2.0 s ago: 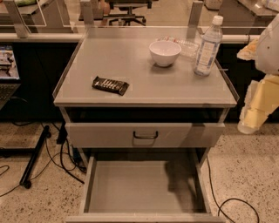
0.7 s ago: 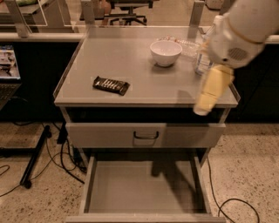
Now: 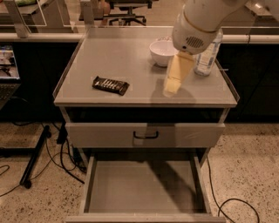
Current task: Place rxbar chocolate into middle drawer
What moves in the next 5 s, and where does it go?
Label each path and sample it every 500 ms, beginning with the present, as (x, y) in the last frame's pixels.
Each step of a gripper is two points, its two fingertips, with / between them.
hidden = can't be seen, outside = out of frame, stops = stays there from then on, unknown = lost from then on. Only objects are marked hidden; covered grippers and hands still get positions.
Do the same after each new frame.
robot gripper with yellow fingers: (169, 94)/(174, 42) (170, 94)/(176, 42) (173, 95)/(182, 46) (158, 93)/(167, 52) (148, 95)/(156, 56) (138, 97)/(145, 61) (121, 103)/(122, 70) (119, 105)/(122, 72) (119, 105)/(122, 73) (116, 105)/(118, 73) (112, 105)/(113, 74)

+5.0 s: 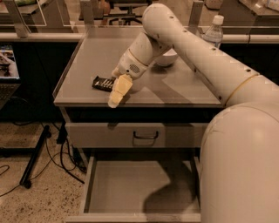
black rxbar chocolate bar: (111, 86) (111, 86) (111, 86) (111, 86) (110, 87) (109, 88) (110, 91) (116, 97) (123, 108) (122, 112) (127, 126)
robot gripper with yellow fingers: (112, 105)/(113, 74) (111, 101)/(112, 75) (109, 97)/(110, 77) (109, 93)/(109, 78) (109, 92)/(109, 79) (108, 92)/(107, 80) (111, 93)/(108, 82) (117, 101)/(114, 89) (125, 114)/(122, 100) (124, 117)/(121, 103) (128, 132)/(128, 116)

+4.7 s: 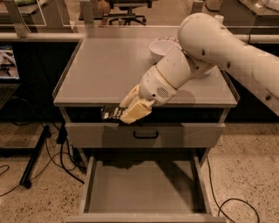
black rxbar chocolate bar: (121, 115) (130, 131) (142, 148) (152, 161) (154, 165) (156, 169) (158, 172) (160, 176) (160, 177) (161, 181) (163, 186)
robot gripper with yellow fingers: (123, 120)/(121, 105) (130, 138)/(132, 121) (140, 154)/(145, 138) (148, 166)/(155, 151) (150, 169)/(157, 155) (152, 173)/(159, 160) (155, 176)/(161, 165) (157, 179)/(163, 168) (157, 181)/(163, 170) (157, 183)/(163, 173) (160, 189)/(166, 180)

